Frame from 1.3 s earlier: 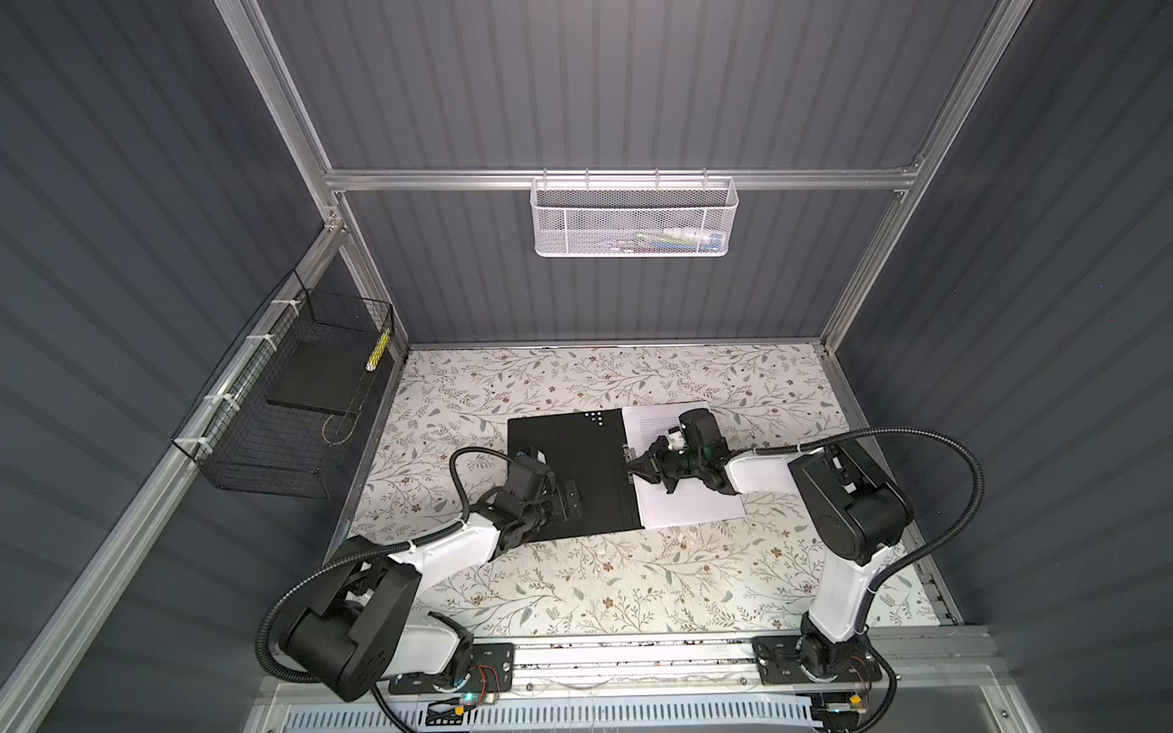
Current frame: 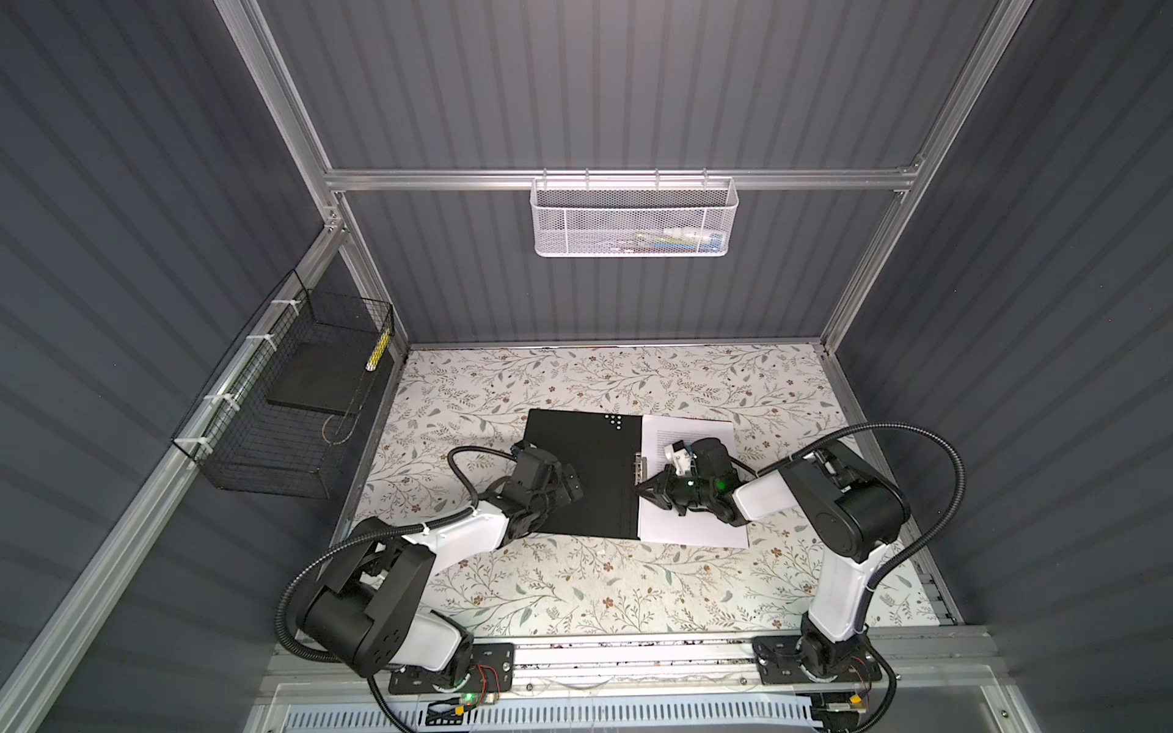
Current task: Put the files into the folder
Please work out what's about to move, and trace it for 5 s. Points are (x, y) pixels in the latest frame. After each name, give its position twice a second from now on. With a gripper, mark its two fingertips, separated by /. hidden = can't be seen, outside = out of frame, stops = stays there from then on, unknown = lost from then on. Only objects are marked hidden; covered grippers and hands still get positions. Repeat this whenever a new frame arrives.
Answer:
beige folder with black inside: (634, 476) (632, 473) (630, 471) (632, 472) (633, 473) (634, 473) (633, 472) (629, 469) (633, 458) (643, 451) (643, 455)
white printed paper sheets: (691, 480) (689, 474) (687, 471) (688, 473) (690, 474) (694, 473) (694, 472) (690, 469) (684, 461) (649, 460) hidden
robot's left gripper: (543, 504)/(578, 484) (544, 502)/(579, 482) (545, 500)/(581, 482) (545, 500)/(582, 481) (545, 500)/(582, 481) (554, 504)/(593, 491) (507, 476)/(542, 457) (518, 470)/(549, 452) (526, 437)/(553, 419) (660, 453)/(689, 452) (635, 428)/(667, 429)
robot's right gripper: (638, 495)/(639, 496) (635, 488)/(636, 489) (632, 483)/(633, 484) (631, 484)/(634, 487) (627, 485)/(636, 493) (638, 479)/(655, 494) (727, 450)/(751, 480) (718, 446)/(738, 476) (715, 439)/(737, 467) (706, 439)/(722, 472) (757, 428)/(772, 462)

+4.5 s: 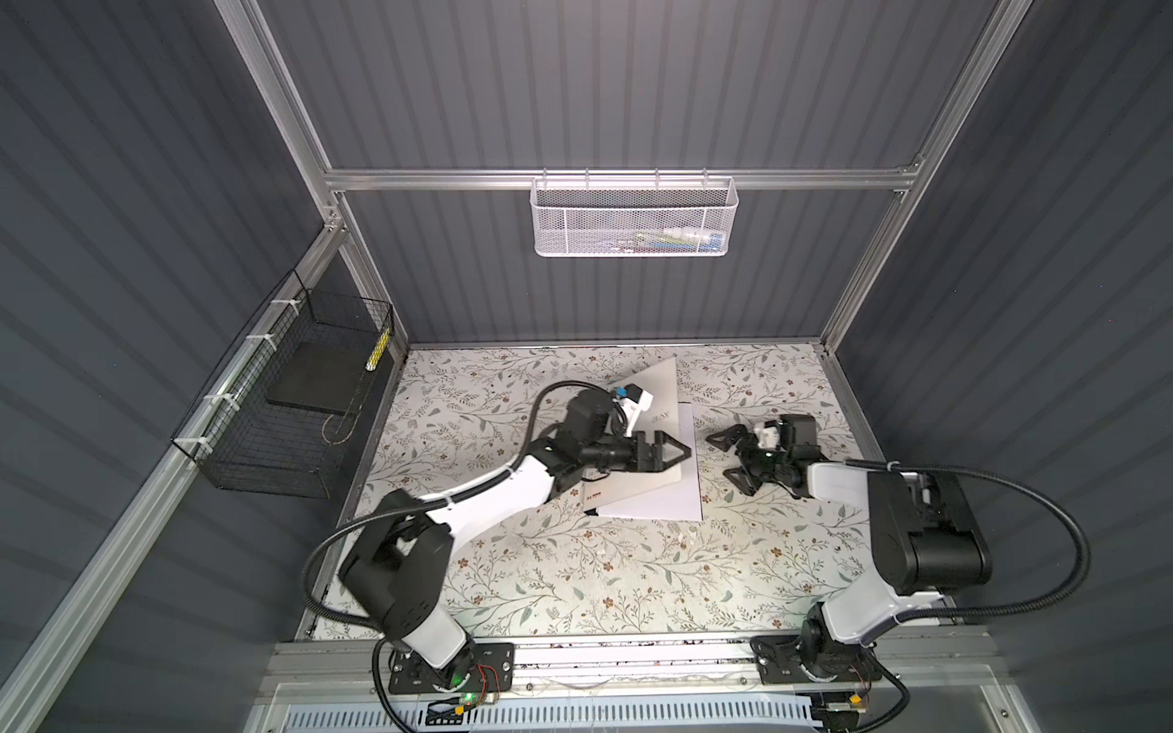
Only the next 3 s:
beige folder with black inside: (643, 451) (643, 455) (643, 456) (637, 444) (628, 430) stops
robot's left gripper: (660, 453)/(689, 452) (635, 428)/(667, 429) (570, 482)/(608, 480) (580, 487)/(617, 482) (575, 459)/(610, 450) (462, 451)/(507, 432) (415, 477)/(457, 456)
robot's right gripper: (706, 439)/(722, 472) (757, 428)/(772, 462) (692, 474)/(718, 502) (665, 443)/(688, 468) (655, 421)/(678, 446) (756, 399)/(789, 423) (782, 447)/(825, 464)

